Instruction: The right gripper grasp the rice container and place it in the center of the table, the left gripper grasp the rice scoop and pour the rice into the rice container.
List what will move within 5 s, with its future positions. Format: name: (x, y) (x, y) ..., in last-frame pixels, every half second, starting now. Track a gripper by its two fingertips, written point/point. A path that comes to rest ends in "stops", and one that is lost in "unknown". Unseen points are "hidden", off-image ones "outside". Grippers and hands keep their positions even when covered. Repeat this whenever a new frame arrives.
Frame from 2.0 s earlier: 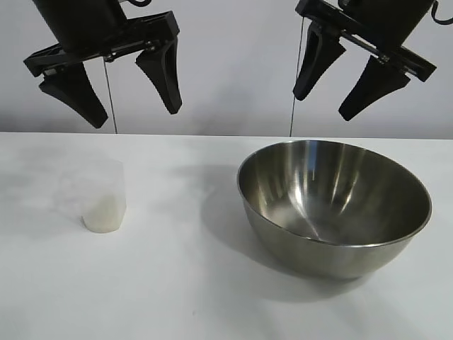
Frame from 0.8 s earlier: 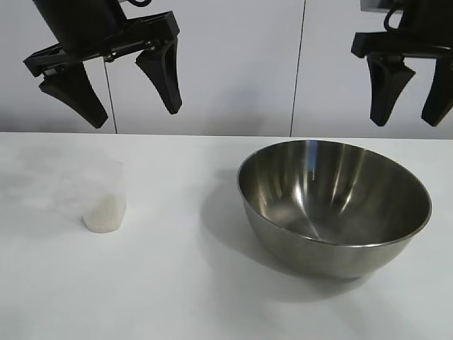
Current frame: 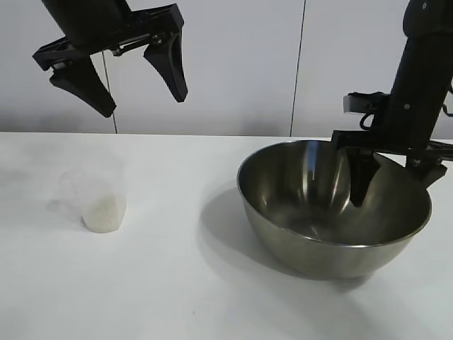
stainless steel bowl: (334, 208) (299, 200) (285, 154) (228, 165) (217, 195) (215, 199) stops
robot's right gripper: (368, 207)/(398, 210) (366, 213)/(367, 213) (347, 174)/(347, 174) (291, 177)/(291, 177) (290, 207)/(290, 207) (283, 211)/(289, 213) (277, 206)/(308, 215) (325, 81)/(357, 91) (335, 70)/(367, 79) stops

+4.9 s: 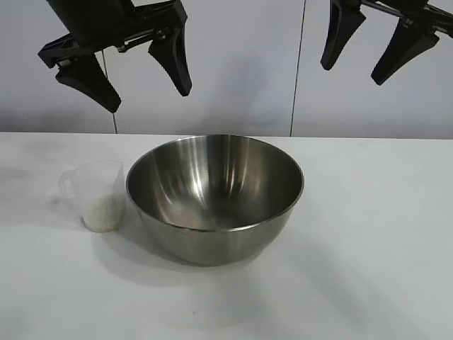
robot's left gripper: (128, 107)/(173, 97) (82, 77)/(129, 72) (10, 72)/(60, 70) (14, 178)/(61, 180) outside/(41, 219) (21, 228)/(58, 232) (29, 232)/(59, 233) (33, 231)/(61, 232) (42, 217)/(69, 218) (47, 203)/(73, 202) (55, 197)/(74, 194)

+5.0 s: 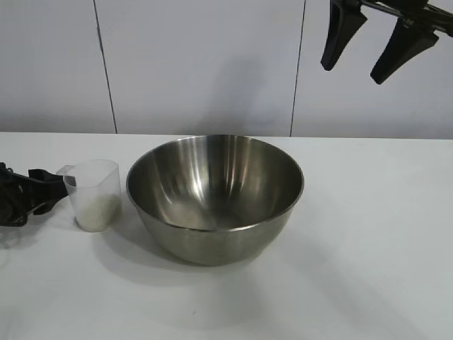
clear plastic rice scoop cup: (93, 194) (94, 181) (106, 148) (148, 97) (200, 125) (191, 110) (196, 110) (199, 113) (190, 115) (149, 97) (86, 95)
robot's left gripper: (57, 197)/(75, 195) (71, 177)/(72, 177) (75, 140)/(75, 141) (120, 77)/(120, 77) (185, 110)/(185, 110) (194, 69)/(194, 70) (212, 65)/(212, 66) (219, 68)/(219, 68) (204, 89)/(204, 89) (117, 73)/(117, 73) (51, 93)/(52, 93)
robot's right gripper: (337, 71)/(369, 79) (336, 69)/(367, 77) (336, 69)/(367, 77) (335, 69)/(367, 77) (334, 67)/(365, 75) (333, 66)/(364, 75) stops

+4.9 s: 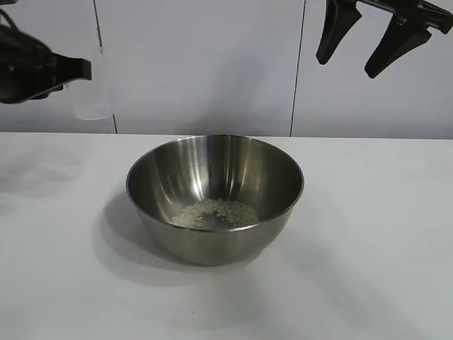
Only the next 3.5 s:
clear plastic rice scoop cup: (91, 82) (65, 158) (69, 195) (74, 201) stops
robot's left gripper: (59, 88)/(60, 88) (38, 167)/(39, 167) (42, 204)/(45, 205) outside/(26, 250) outside (3, 34)/(46, 30) (136, 82)/(170, 68) (136, 63)/(170, 48)

